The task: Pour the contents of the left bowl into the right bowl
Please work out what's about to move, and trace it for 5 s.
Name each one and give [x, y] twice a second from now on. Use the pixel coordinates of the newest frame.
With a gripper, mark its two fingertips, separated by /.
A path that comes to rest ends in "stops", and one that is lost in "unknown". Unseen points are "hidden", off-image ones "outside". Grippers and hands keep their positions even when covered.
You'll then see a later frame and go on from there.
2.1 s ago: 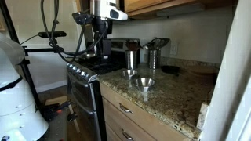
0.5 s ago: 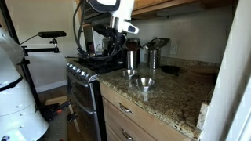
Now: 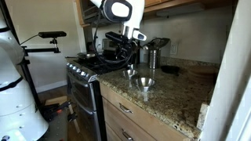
gripper: [127, 70]/[118, 64] [132, 71]/[122, 65] [135, 73]/[126, 67] [135, 73]/[127, 68] [135, 75]/[127, 69] [134, 77]/[126, 71] [133, 78]/[127, 73] [133, 79]/[128, 75] [132, 79]/[129, 76] [134, 79]/[128, 75] [135, 80]/[129, 75]

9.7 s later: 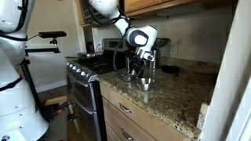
gripper: [136, 81]/[130, 74] [134, 82]/[130, 78] [132, 80]/[131, 79] [133, 79]/[133, 78] [137, 78]/[136, 77] [140, 76]/[139, 75] [140, 77]/[138, 74] [141, 78]/[135, 73] [141, 78]/[135, 72] [139, 77]/[133, 71] [138, 77]/[132, 71]

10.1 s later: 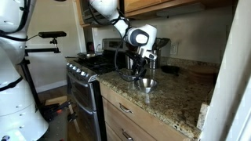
steel bowl: [129, 74] [129, 74] [130, 74] [132, 73] [135, 71] [139, 70] [143, 72] [145, 73] [147, 75] [149, 75] [150, 73]
gripper: [139, 81]/[134, 76] [138, 81]/[135, 78] [138, 79]/[137, 78] [140, 79]/[139, 78] [143, 75]/[142, 74] [145, 72]/[144, 71] [145, 73]/[145, 72] [148, 74]/[147, 73] [152, 76]/[151, 76] [152, 76]/[152, 76] [154, 72]/[154, 72]

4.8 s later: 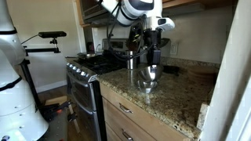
steel bowl: [151, 73] [148, 74] [145, 75] [144, 73] [148, 68] stops
gripper: [154, 73]/[153, 73] [152, 73]/[152, 73] [146, 75]/[146, 75] [149, 72]/[148, 72] [154, 65]/[154, 65] [155, 65]/[154, 65] [155, 65]/[154, 66] [154, 64]/[154, 65] [156, 63]/[155, 64] stops

